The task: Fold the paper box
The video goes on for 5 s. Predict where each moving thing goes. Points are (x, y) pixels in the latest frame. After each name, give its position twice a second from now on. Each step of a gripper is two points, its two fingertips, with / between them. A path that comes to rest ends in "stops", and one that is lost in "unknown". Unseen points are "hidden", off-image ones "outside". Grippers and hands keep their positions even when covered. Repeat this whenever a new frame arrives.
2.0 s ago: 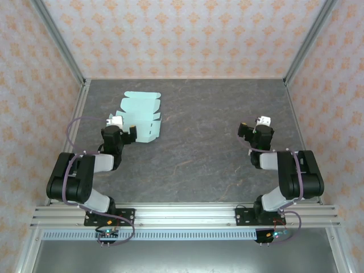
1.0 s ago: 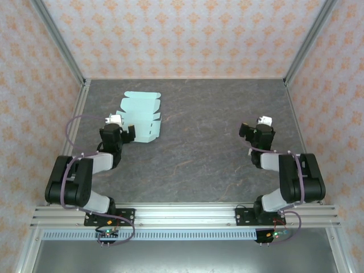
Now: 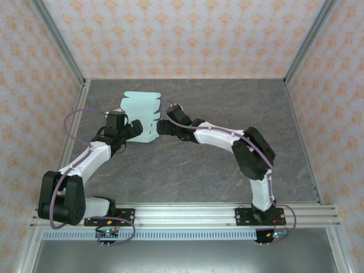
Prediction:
mint green paper box: (138, 118) (138, 118) (159, 125) (177, 134) (176, 134) (175, 134) (175, 134) (173, 133) (172, 133) (171, 130) (170, 126)
robot's left gripper: (121, 131)/(137, 125) (118, 132)/(134, 126) (121, 132)/(138, 126) (140, 134)/(156, 132) (150, 119)/(165, 122) (174, 100)/(180, 115) (178, 108)/(178, 126) (184, 109)/(182, 125) (188, 116)/(186, 125) (190, 121)/(190, 122) (185, 111)/(185, 112)
robot's right gripper: (161, 127)/(176, 126) (158, 128)/(163, 128) (185, 129)/(185, 129) (205, 127)/(205, 127) (207, 121)/(207, 121) (203, 122)/(203, 122) (200, 121)/(200, 121) (201, 120)/(201, 120) (201, 123)/(201, 123) (202, 122)/(202, 122) (208, 115)/(219, 103)

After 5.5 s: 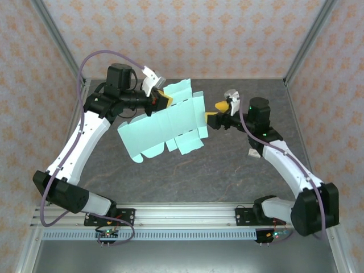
mint green paper box: (168, 122) (168, 123) (169, 123) (171, 121) (174, 117) (178, 120) (183, 126) (187, 131) (189, 135) (188, 133) (185, 129)
robot's left gripper: (171, 99)/(172, 100) (173, 101)/(173, 101) (174, 101)/(174, 102) (174, 99)/(174, 99) (181, 95)/(181, 95) (180, 94)/(180, 94) (174, 108)/(178, 109) (162, 111)/(174, 114) (160, 122)/(171, 125) (168, 125)/(179, 126) (174, 131)/(183, 130)
robot's right gripper: (205, 114)/(216, 106) (200, 117)/(204, 111) (198, 116)/(199, 114) (197, 111)/(197, 111) (202, 107)/(202, 107) (201, 105)/(201, 105) (205, 111)/(205, 111) (208, 121)/(209, 121) (209, 121)/(209, 121) (208, 120)/(209, 120) (203, 118)/(203, 118)

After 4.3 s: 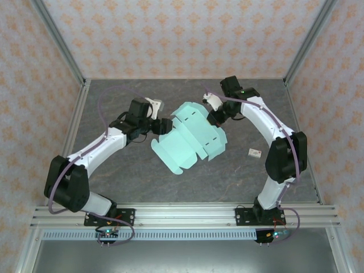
mint green paper box: (190, 136) (186, 127) (183, 131) (183, 132) (183, 133) (184, 134) (183, 134) (181, 134) (178, 135) (178, 135) (181, 134)
robot's left gripper: (160, 122)/(171, 124) (172, 132)/(183, 131) (175, 128)/(180, 126) (184, 129)/(185, 128) (184, 132)/(185, 132) (185, 136)/(186, 136) (187, 138)/(187, 138) (187, 138)/(187, 138) (187, 137)/(187, 137) (187, 137)/(187, 137) (184, 136)/(186, 135)
robot's right gripper: (209, 121)/(209, 121) (206, 118)/(206, 118) (203, 124)/(203, 124) (204, 124)/(205, 124) (205, 126)/(205, 126) (205, 128)/(205, 128) (206, 129)/(206, 129) (200, 127)/(200, 127) (190, 125)/(190, 125) (191, 124)/(191, 124) (197, 124)/(197, 123)

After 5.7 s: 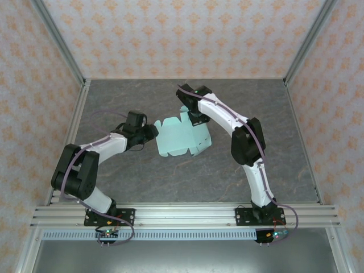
mint green paper box: (185, 134) (189, 135) (193, 136) (194, 136) (195, 136) (196, 136) (196, 138) (196, 138) (195, 139) stops
robot's left gripper: (150, 135)/(156, 132) (155, 141)/(160, 138) (168, 148)/(174, 146) (150, 135)/(160, 134) (163, 124)/(172, 129) (173, 127)/(180, 132) (181, 127)/(184, 130) (183, 129)/(183, 130) (184, 130)/(184, 130) (187, 132)/(187, 132) (189, 133)/(189, 133)
robot's right gripper: (205, 120)/(205, 120) (206, 118)/(206, 118) (204, 116)/(205, 116) (205, 111)/(205, 111) (207, 117)/(207, 117) (207, 116)/(207, 116) (206, 116)/(206, 116) (207, 117)/(207, 117) stops

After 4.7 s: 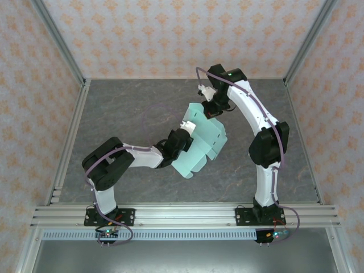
robot's left gripper: (186, 131)/(186, 131) (189, 134)/(189, 134) (180, 120)/(187, 123) (171, 112)/(179, 116) (185, 101)/(190, 107) (189, 105)/(190, 105) (192, 104)/(193, 105) (190, 107)/(190, 107) stops

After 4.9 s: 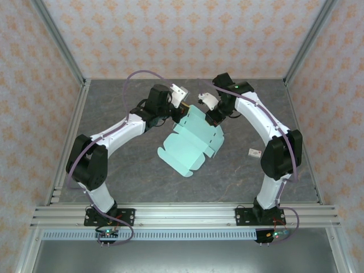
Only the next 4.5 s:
robot's left gripper: (189, 108)/(189, 108) (189, 107)/(190, 107) (191, 106)/(192, 106) (195, 107)/(198, 107) (169, 109)/(178, 112) (162, 122)/(171, 126) (168, 118)/(177, 124) (154, 129)/(164, 132) (141, 132)/(153, 132) (141, 134)/(152, 133)
robot's right gripper: (209, 122)/(209, 122) (207, 121)/(207, 121) (207, 120)/(207, 120) (208, 118)/(208, 118) (210, 117)/(210, 117) (208, 120)/(208, 120) (208, 119)/(208, 119) (202, 119)/(202, 118) (198, 121)/(199, 121) (199, 119)/(199, 119)

